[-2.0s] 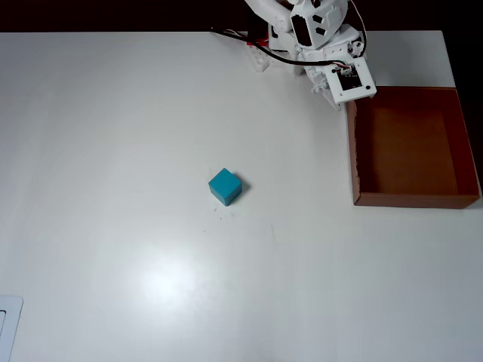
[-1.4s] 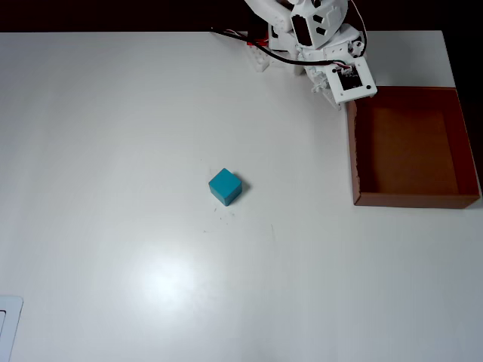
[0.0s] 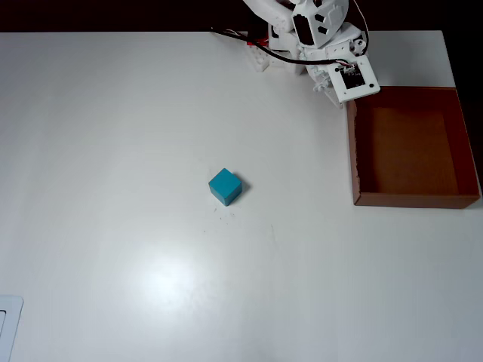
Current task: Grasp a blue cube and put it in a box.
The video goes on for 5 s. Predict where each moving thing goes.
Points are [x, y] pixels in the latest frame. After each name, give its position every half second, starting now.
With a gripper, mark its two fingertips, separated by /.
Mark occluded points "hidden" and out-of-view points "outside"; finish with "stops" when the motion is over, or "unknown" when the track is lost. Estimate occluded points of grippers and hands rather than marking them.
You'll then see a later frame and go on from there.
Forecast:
blue cube: [226, 187] [226, 187] [226, 187] [226, 187] [226, 187] [225, 187] [224, 187] [223, 187] [218, 187] [264, 177] [325, 163]
gripper: [343, 106]/[356, 105] [342, 107]/[354, 107] [321, 121]/[334, 126] [259, 148]/[268, 165] [234, 165]/[238, 183] [225, 173]/[227, 191] [223, 179]/[224, 191] [223, 179]/[224, 182] [221, 182]/[221, 184] [239, 177]/[240, 179] [343, 143]/[346, 145]

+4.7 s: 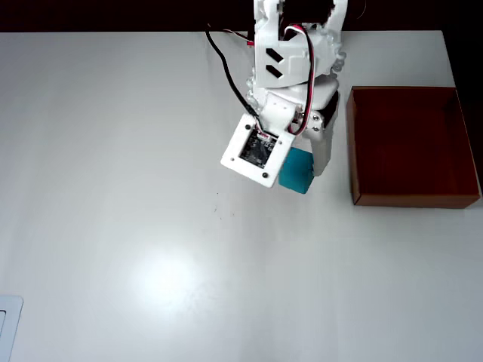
blue cube: [296, 170] [344, 157] [392, 144] [412, 143] stops
gripper: [276, 170]/[278, 172] [375, 126]/[378, 127] [402, 128]/[405, 129] [398, 142]/[401, 143] [399, 144]/[405, 147] [399, 144]/[423, 154] [404, 135]/[432, 145] [404, 115]/[432, 124] [393, 95]/[417, 99] [393, 96]/[411, 96] [382, 112]/[395, 110]

